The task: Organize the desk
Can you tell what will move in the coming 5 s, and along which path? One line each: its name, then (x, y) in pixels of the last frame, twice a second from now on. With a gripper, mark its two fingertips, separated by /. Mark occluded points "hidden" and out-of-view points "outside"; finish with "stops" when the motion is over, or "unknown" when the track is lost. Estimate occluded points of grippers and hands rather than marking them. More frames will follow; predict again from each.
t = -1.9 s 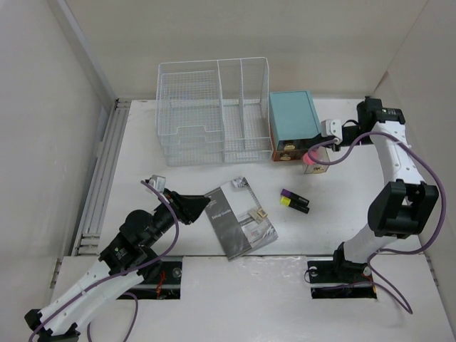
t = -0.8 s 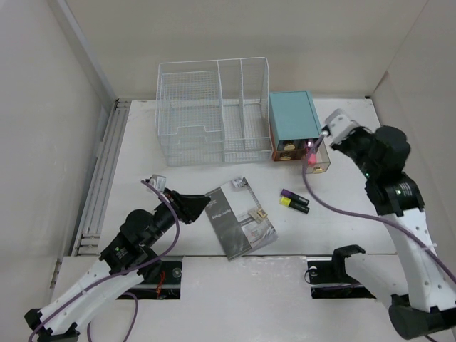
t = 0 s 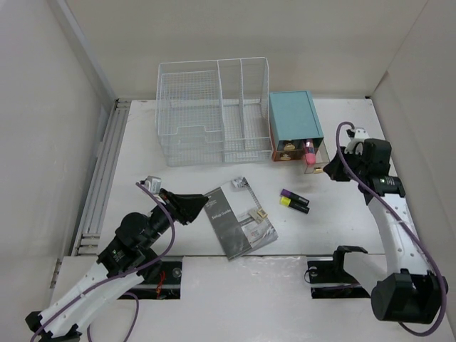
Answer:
pink-capped tube: (310, 152) (309, 148) (306, 142) hidden hidden (306, 142) stops
clear drawer with gold handle: (315, 157) (311, 150) (309, 143) (309, 143) hidden (309, 143) stops
robot's left gripper: (202, 195)/(207, 196) (202, 195)/(207, 196) (203, 195)/(208, 196) (204, 194)/(209, 196) (207, 193)/(211, 195) (234, 194)/(235, 194) (275, 173)/(283, 172) (281, 169)/(293, 163) (281, 167)/(291, 160) (279, 163)/(289, 156) (282, 159)/(289, 154)
robot's right gripper: (324, 168)/(324, 168) (316, 158)/(316, 158) (315, 141)/(315, 141) (292, 156)/(310, 151) (284, 177)/(289, 176) (297, 130)/(297, 130) (346, 126)/(363, 123) (350, 128)/(361, 127) stops

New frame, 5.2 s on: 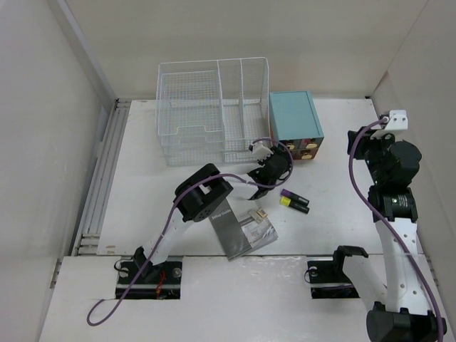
clear drawer with gold handle: (286, 155) (286, 155) (286, 155) (286, 156) (287, 160) (287, 164) (288, 168) stops
robot's left gripper: (284, 159)/(290, 155) (281, 161)/(289, 155) (285, 159)/(288, 156) (285, 160)/(289, 157) (287, 170)/(291, 168) (289, 184)/(295, 181) (286, 175)/(301, 170) (270, 184)/(272, 184) (219, 211)/(233, 216) (190, 201)/(207, 198) (184, 202)/(200, 198)
robot's right gripper: (350, 130)/(360, 130) (349, 131)/(360, 130) (349, 131)/(360, 130) (349, 131)/(360, 131) (349, 131)/(360, 131) (349, 131)/(360, 131) (349, 131)/(360, 131) (327, 145)/(330, 143) (266, 211)/(265, 193) (259, 226)/(256, 210) (252, 221)/(251, 208)

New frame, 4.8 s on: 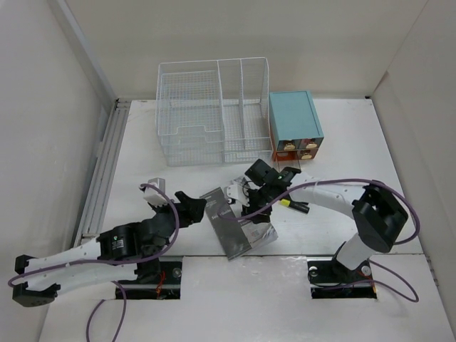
robot's right gripper: (254, 223)/(253, 209) (254, 219)/(255, 208) (255, 217)/(257, 209) (253, 215)/(253, 215) (269, 164)/(269, 162) (287, 159)/(289, 156) (280, 168)/(281, 166) (273, 214)/(270, 206) (274, 213)/(269, 203) (272, 211)/(267, 201) (269, 208)/(265, 198)

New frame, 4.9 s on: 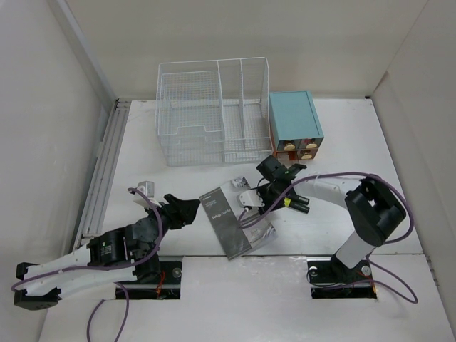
clear drawer with gold handle: (288, 168) (288, 168) (288, 168) (288, 168) (288, 168) (288, 168) hidden (286, 155) stops
robot's right gripper: (270, 208)/(265, 198) (269, 207)/(266, 201) (277, 170)/(277, 163) (283, 168)/(286, 156) (285, 173)/(285, 173) (286, 186)/(286, 186) (287, 160)/(287, 160) (289, 160)/(289, 160) (309, 156)/(316, 153) (300, 170)/(307, 172) (300, 157)/(307, 160)

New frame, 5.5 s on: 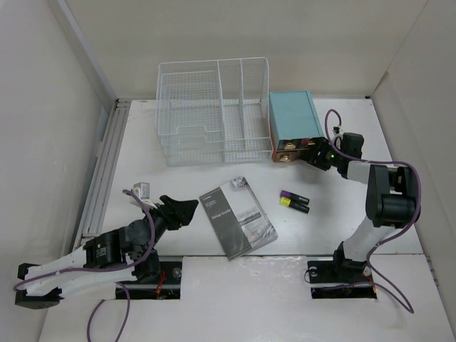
clear drawer with gold handle: (306, 153) (306, 153) (306, 153) (306, 153) (306, 154) (307, 157) (308, 164) (309, 165) hidden (309, 165) (309, 165)
robot's right gripper: (301, 156)/(307, 160) (306, 152)/(313, 157) (305, 152)/(311, 158) (302, 153)/(308, 160) (301, 153)/(305, 158) (304, 162)/(308, 166) (300, 176)/(306, 181) (274, 163)/(274, 163) (288, 187)/(290, 183) (289, 203)/(291, 195) (287, 200)/(290, 191)

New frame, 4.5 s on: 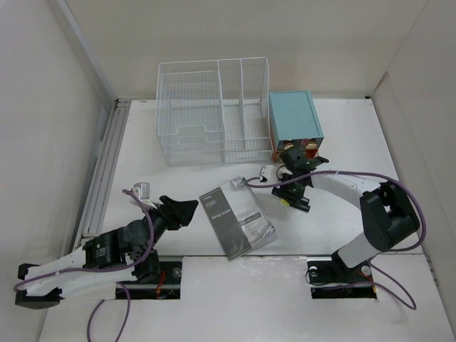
purple-capped highlighter: (295, 197) (295, 193) (295, 192) (295, 192) (294, 191) (295, 187) (297, 170) (306, 158) (308, 155) (310, 158) (312, 168)
robot's right gripper: (289, 203)/(291, 195) (287, 200)/(290, 191) (291, 193)/(294, 184) (293, 190)/(296, 181) (288, 193)/(291, 184) (287, 192)/(289, 186) (290, 167)/(292, 161) (303, 158)/(306, 152) (299, 156)/(301, 150) (302, 159)/(303, 153) (305, 168)/(306, 162)

